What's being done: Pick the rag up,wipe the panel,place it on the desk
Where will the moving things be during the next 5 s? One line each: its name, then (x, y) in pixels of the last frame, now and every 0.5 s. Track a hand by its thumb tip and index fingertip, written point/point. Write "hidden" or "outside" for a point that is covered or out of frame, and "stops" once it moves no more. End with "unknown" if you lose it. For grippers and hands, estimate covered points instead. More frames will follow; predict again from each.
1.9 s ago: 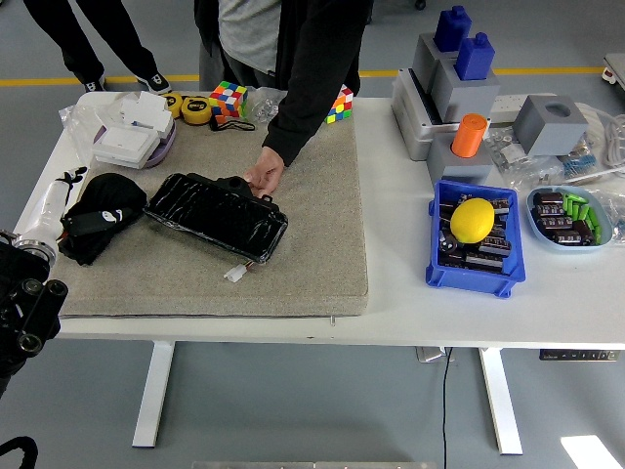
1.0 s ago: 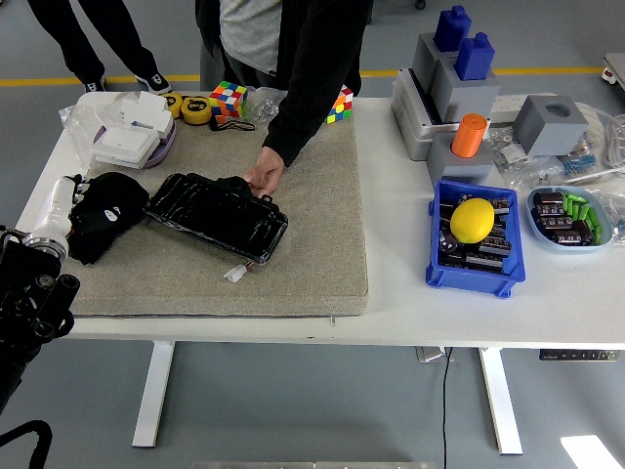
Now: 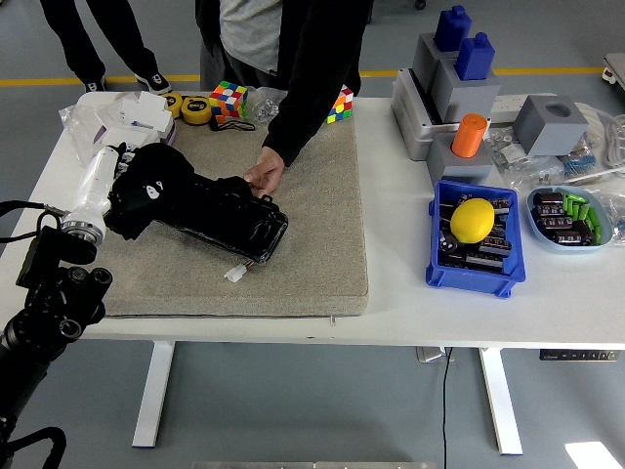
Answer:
black rag: (148, 188) (159, 191) (195, 199) (236, 222) (264, 238) (246, 222) (201, 201) (158, 190) (140, 189) (153, 193) (192, 199)
left robot hand: (160, 186)/(145, 158) (171, 188)/(156, 161) (210, 200)/(199, 169) (250, 223)/(245, 189) (280, 241)/(278, 206) (261, 225)/(257, 190) (215, 200)/(205, 169) (170, 188)/(155, 160) (151, 187)/(134, 160) (164, 190)/(148, 162) (206, 198)/(194, 167)

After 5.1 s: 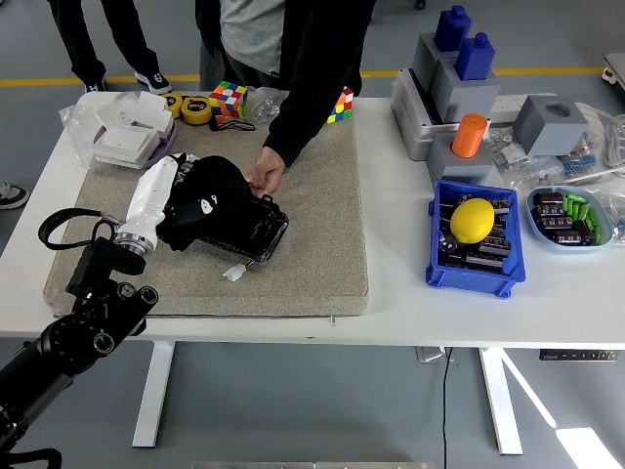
black rag: (200, 200) (247, 224) (258, 230) (219, 207) (164, 191) (138, 191) (153, 193) (197, 203) (248, 225) (255, 227) (209, 204)
left robot hand: (215, 199)/(203, 168) (263, 226)/(257, 191) (274, 232)/(269, 196) (233, 206)/(224, 172) (177, 188)/(162, 158) (149, 188)/(130, 159) (165, 189)/(147, 160) (210, 201)/(197, 170) (263, 226)/(257, 191) (270, 227)/(265, 192) (221, 203)/(210, 171)

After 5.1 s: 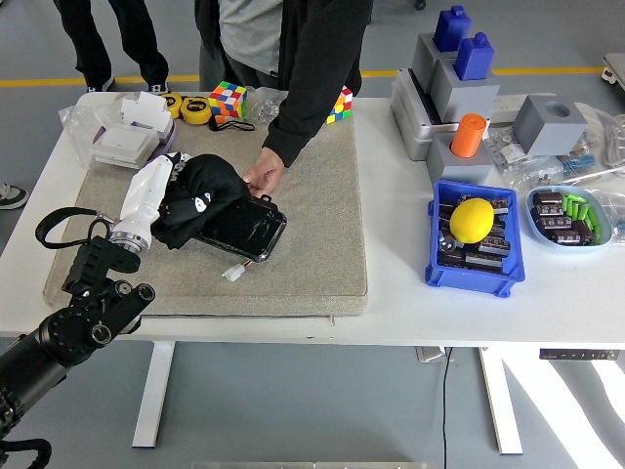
black rag: (198, 198) (147, 194) (112, 197) (109, 214) stops
left robot hand: (209, 197)/(196, 166) (158, 190)/(140, 162) (123, 192)/(101, 167) (123, 207)/(92, 179) (130, 192)/(72, 148) (116, 147)/(72, 118) (101, 137)/(79, 120) (85, 129)/(62, 112) (73, 114)/(50, 99) (63, 125)/(40, 110) (61, 137)/(38, 123)

